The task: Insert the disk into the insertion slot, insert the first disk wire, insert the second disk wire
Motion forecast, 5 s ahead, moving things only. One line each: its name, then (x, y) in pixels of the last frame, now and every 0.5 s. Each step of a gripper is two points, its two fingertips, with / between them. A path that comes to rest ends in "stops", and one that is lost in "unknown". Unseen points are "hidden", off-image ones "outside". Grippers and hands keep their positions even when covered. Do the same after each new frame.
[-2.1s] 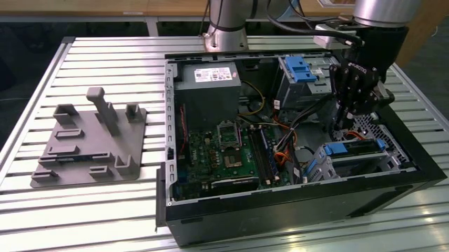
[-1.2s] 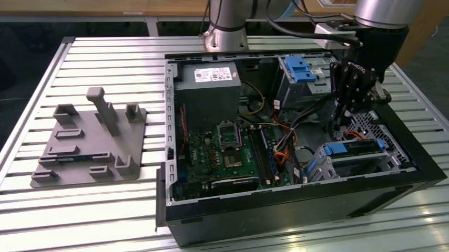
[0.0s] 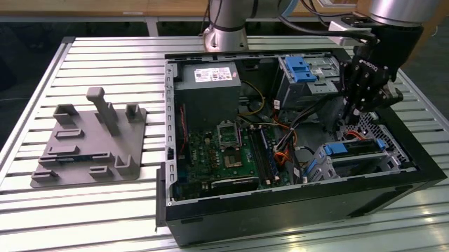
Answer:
blue SATA cable with black connector: (339, 128) (336, 128) (335, 128) (335, 128) (337, 130) (340, 132) (343, 134) stops
gripper: (346, 120)/(349, 123) (344, 117)/(346, 120) (343, 116)/(345, 119) (345, 119)/(348, 123) (348, 120)/(351, 124) (352, 123)/(355, 127) (355, 128)/(358, 132) (356, 132)/(359, 136) stops

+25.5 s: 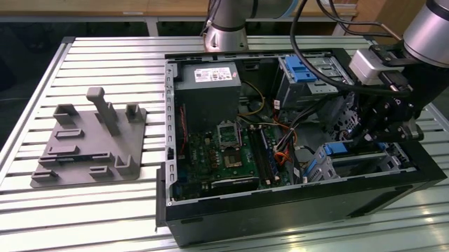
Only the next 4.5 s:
gripper: (356, 138)/(359, 143) (354, 134)/(361, 144) (353, 130)/(359, 141) (354, 130)/(361, 140) (356, 126)/(363, 136) (356, 127)/(364, 136) (350, 124)/(358, 133) stops

